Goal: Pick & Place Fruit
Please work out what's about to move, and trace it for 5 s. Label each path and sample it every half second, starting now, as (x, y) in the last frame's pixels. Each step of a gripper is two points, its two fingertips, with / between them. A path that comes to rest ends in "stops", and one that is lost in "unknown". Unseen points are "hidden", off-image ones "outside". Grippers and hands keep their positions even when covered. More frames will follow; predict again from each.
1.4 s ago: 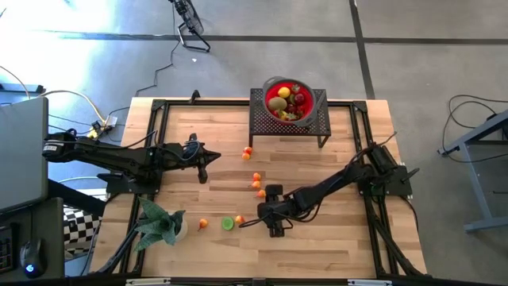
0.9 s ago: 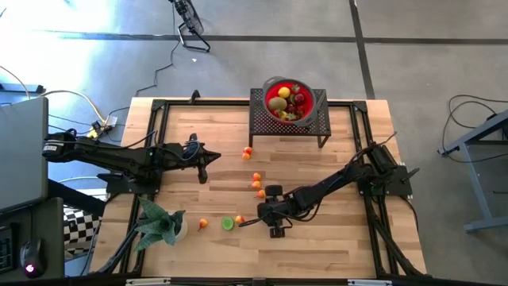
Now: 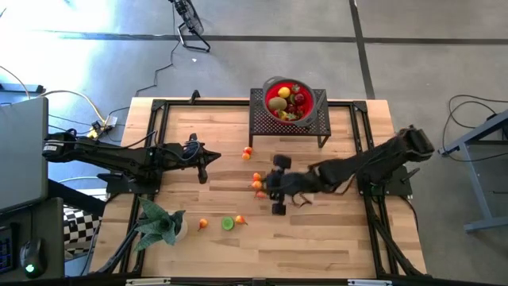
yellow-red cherry: (259, 185) (272, 147) (284, 108) (291, 86) stops
robot's right gripper: (259, 191)/(259, 184) (273, 132)/(276, 126) (285, 97)/(289, 91) (289, 90)/(293, 85) (289, 91)/(292, 86) (286, 93)/(291, 82) (285, 94)/(290, 83) (271, 124)/(273, 112) (267, 154)/(268, 142) (259, 176)/(260, 165) (247, 191)/(246, 180)

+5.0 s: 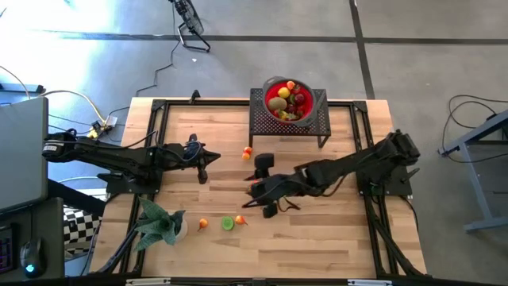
robot's right gripper: (247, 191)/(246, 180) (250, 200)/(247, 191) (252, 207)/(249, 197) (254, 207)/(251, 198) (254, 199)/(252, 193) (254, 199)/(252, 194) (254, 199)/(252, 194) (254, 200)/(253, 195) (255, 200)/(253, 195) stops

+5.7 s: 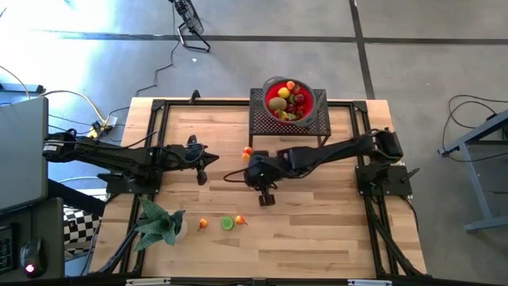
robot's right gripper: (250, 186)/(250, 186) (253, 159)/(253, 159) (264, 120)/(264, 120) (279, 95)/(279, 95) (288, 92)/(288, 92) (284, 91)/(284, 91) (282, 91)/(282, 91) (284, 88)/(284, 88) (280, 87)/(285, 79) (275, 96)/(278, 88) (263, 132)/(263, 124)

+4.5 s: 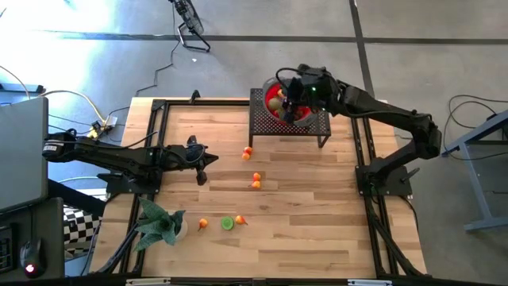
robot's right gripper: (275, 96)/(278, 88) (263, 132)/(263, 124) (262, 155)/(261, 147) (263, 163)/(261, 154) (253, 169)/(252, 162) (251, 175)/(250, 167) (249, 179)/(249, 172) (252, 187)/(251, 180) (254, 186)/(253, 180) (254, 187)/(254, 179) (255, 191)/(255, 180)

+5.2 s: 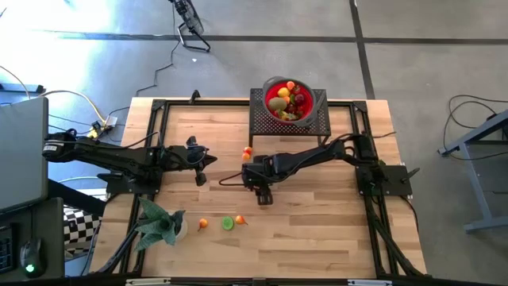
yellow-red cherry: hidden hidden hidden hidden hidden (260, 150) (275, 124) (289, 103) stops
robot's right gripper: (256, 191)/(255, 181) (257, 191)/(256, 182) (256, 190)/(256, 183) (257, 189)/(256, 184) (255, 182)/(255, 176) (261, 156)/(261, 149) (276, 130)/(277, 123) (289, 112)/(292, 106) (293, 104)/(296, 99) stops

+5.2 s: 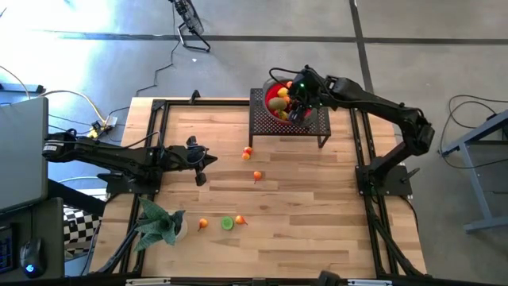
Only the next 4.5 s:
robot's right gripper: (290, 108)/(296, 98) (288, 114)/(291, 106) (269, 138)/(270, 129) (259, 158)/(258, 149) (247, 160)/(246, 150) (250, 172)/(248, 164) (253, 179)/(250, 168) (257, 182)/(253, 170) stops

